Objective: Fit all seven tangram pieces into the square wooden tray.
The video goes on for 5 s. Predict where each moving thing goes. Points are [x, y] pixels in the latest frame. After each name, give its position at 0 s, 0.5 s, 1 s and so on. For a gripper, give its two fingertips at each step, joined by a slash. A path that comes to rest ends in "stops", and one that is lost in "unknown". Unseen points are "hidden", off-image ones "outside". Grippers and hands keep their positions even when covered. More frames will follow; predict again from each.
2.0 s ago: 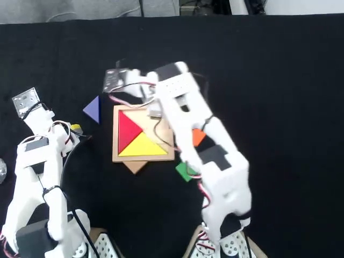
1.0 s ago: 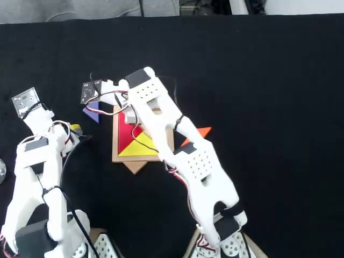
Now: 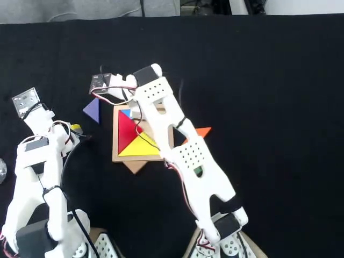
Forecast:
green square: [188, 170] [188, 170] [188, 170] [188, 170] [188, 170] [188, 170] hidden [171, 147] [154, 118] [150, 118] [146, 119]
right gripper: [135, 118]/[135, 109] [140, 104]/[142, 95] [156, 121]/[162, 112] [175, 147]/[186, 137] [184, 169]/[198, 158] [182, 178]/[195, 166] [180, 174]/[191, 164] [166, 152]/[176, 142] [149, 123]/[160, 113] [145, 123]/[156, 113] [141, 124]/[152, 114]

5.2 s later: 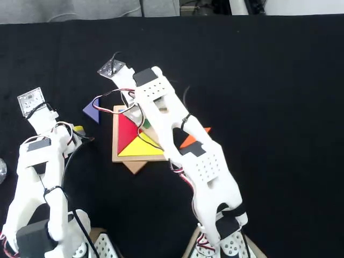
left gripper: [70, 141]/[82, 132] [70, 141]/[82, 132] [70, 141]/[82, 132] [70, 141]/[82, 132] [70, 141]/[82, 132] [70, 141]/[82, 132] [74, 139]/[88, 130] [80, 109]/[101, 101] [80, 113]/[102, 102] stops
right gripper: [139, 124]/[150, 114] [144, 115]/[156, 106] [148, 121]/[156, 114] [150, 125]/[159, 118] [152, 129]/[161, 122] [154, 133]/[163, 126] [183, 134]/[193, 130] [193, 131]/[203, 128] stops

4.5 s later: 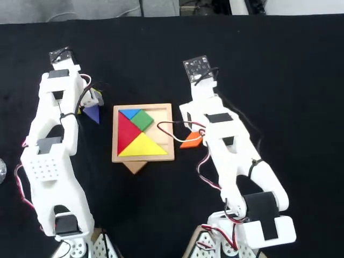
purple triangle: [94, 110] [94, 110] [94, 111] [93, 113] [93, 117] [93, 119] [93, 119] [98, 118] [119, 112] [141, 107] [156, 109]
left gripper: [80, 113]/[101, 103] [80, 112]/[101, 104] [80, 111]/[102, 106] [81, 111]/[100, 107] [81, 114]/[100, 109] [76, 116]/[104, 113] [78, 119]/[103, 115] [87, 121]/[105, 114] [112, 114]/[122, 114] [137, 108]/[140, 115] [152, 107]/[153, 118]
right gripper: [193, 131]/[203, 128] [193, 131]/[203, 128] [193, 131]/[203, 128] [193, 131]/[203, 128] [193, 131]/[203, 128] [193, 131]/[203, 128] [193, 131]/[203, 128] [197, 130]/[206, 127] [213, 124]/[223, 124] [228, 120]/[238, 122] [231, 120]/[241, 122]

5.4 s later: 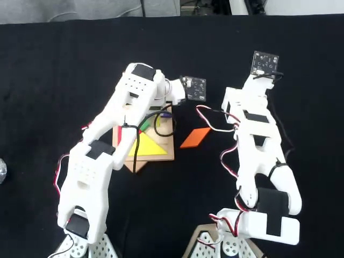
purple triangle: [158, 112] [158, 112] [158, 112] [157, 113] [154, 113] [151, 113] [151, 113] [151, 113] [152, 113] [154, 113] [159, 114]
left gripper: [155, 108]/[158, 125] [157, 102]/[166, 111] [158, 101]/[172, 102] [157, 111]/[168, 115] [147, 106]/[157, 108] [137, 101]/[147, 102] [137, 105]/[143, 113] [137, 110]/[138, 125] [138, 111]/[139, 121] [141, 110]/[142, 116] [148, 109]/[148, 116]

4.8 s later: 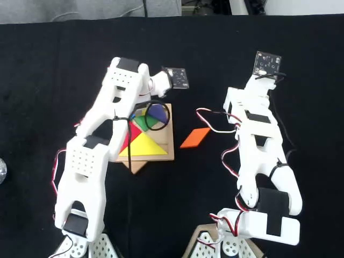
purple triangle: [157, 113] [162, 114] [163, 115] [164, 115] [165, 115] [165, 116] [165, 116] [164, 116] [162, 116] stops
left gripper: [145, 109]/[145, 115] [152, 110]/[153, 117] [150, 108]/[151, 114] [148, 105]/[149, 111] [146, 103]/[147, 109] [150, 106]/[154, 111] [154, 108]/[160, 113] [159, 112]/[166, 117] [166, 116]/[172, 122] [170, 118]/[176, 124] [165, 114]/[172, 120]
right gripper: [232, 120]/[242, 122] [232, 120]/[242, 122] [232, 120]/[242, 122] [232, 120]/[242, 122] [232, 120]/[242, 122] [232, 120]/[242, 122] [232, 120]/[242, 122] [234, 120]/[244, 122] [238, 120]/[248, 123] [241, 119]/[250, 124] [241, 119]/[250, 124]

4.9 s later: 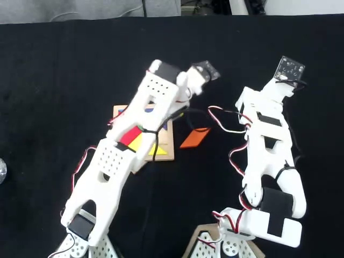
left gripper: [167, 113]/[174, 119] [157, 116]/[163, 120] [156, 120]/[162, 125] [149, 122]/[156, 126] [130, 140]/[138, 143] [116, 156]/[127, 158] [125, 164]/[138, 165] [130, 165]/[145, 167] stops

